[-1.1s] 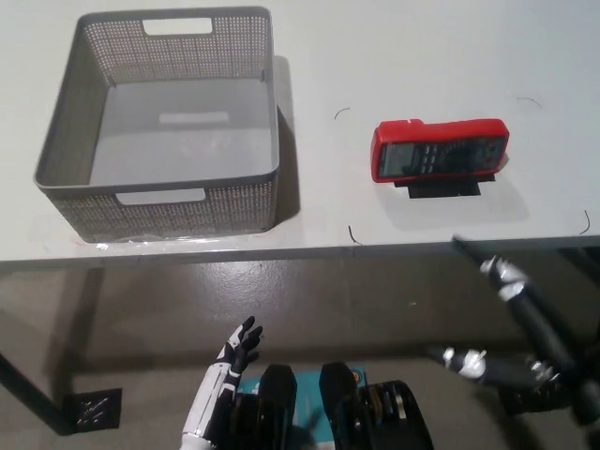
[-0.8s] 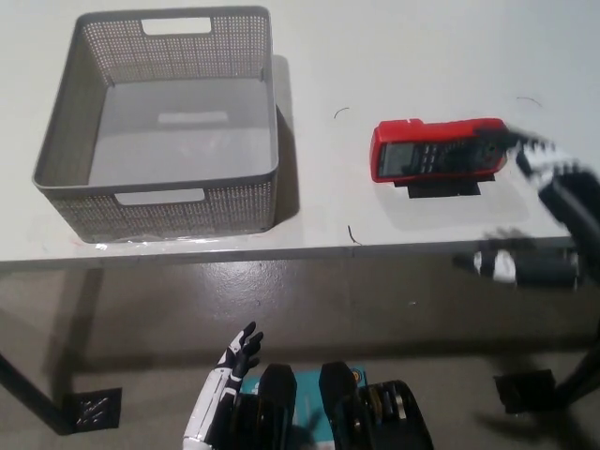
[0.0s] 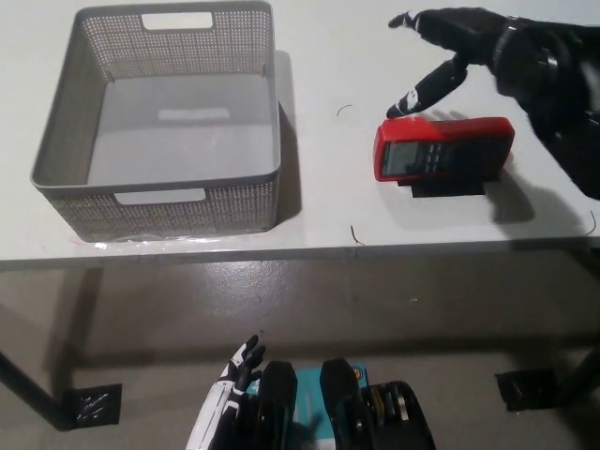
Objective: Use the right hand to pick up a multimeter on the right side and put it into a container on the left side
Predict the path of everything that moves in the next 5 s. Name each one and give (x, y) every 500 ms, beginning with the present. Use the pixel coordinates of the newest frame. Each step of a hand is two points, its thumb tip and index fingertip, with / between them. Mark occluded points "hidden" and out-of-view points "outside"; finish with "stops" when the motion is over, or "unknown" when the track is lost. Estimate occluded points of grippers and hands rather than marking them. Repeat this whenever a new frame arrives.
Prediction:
red multimeter: (442, 150) (442, 150) (444, 150) (444, 148) (453, 128) (485, 117) (471, 112) (352, 75) (267, 37) (233, 29) (192, 97)
left robot hand: (260, 374)/(256, 336) (261, 375)/(259, 337) (262, 377)/(260, 339) (263, 375)/(261, 337) (262, 372)/(262, 335) (262, 374)/(262, 338) (262, 375)/(262, 338) (264, 379)/(262, 343) (268, 391)/(265, 356) (273, 404)/(270, 370) (277, 419)/(275, 384)
right robot hand: (387, 115)/(389, 24) (411, 138)/(407, 66) (441, 178)/(439, 102) (454, 184)/(453, 122) (459, 152)/(469, 106) (481, 134)/(508, 110) (470, 121)/(480, 114) (361, 82)/(346, 81) (278, 36)/(256, 45) (241, 23)/(229, 36) (193, 108)/(218, 93)

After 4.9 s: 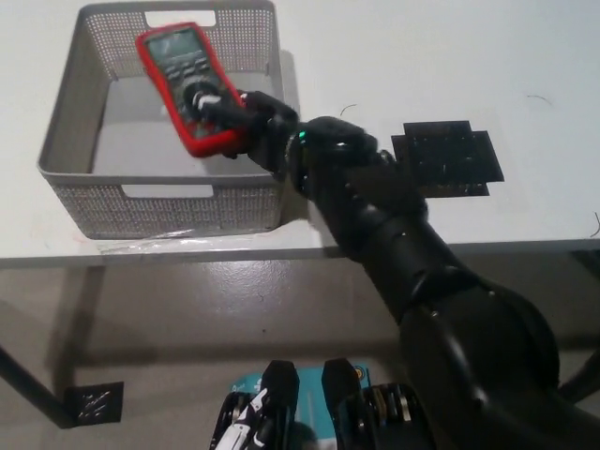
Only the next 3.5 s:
red multimeter: (191, 90) (194, 124) (169, 159) (161, 171) stops
left robot hand: (276, 417)/(273, 382) (283, 427)/(284, 392) (289, 430)/(291, 396) (291, 432)/(292, 398) (288, 433)/(289, 400) (278, 404)/(280, 369) (268, 339)/(271, 305) (270, 304)/(272, 271)
right robot hand: (194, 98)/(221, 91) (187, 145)/(207, 100) (188, 76)/(231, 25) (244, 20)/(303, 0) (330, 114)/(386, 62) (375, 307)/(417, 212) (374, 391)/(406, 293) (372, 372)/(401, 288)

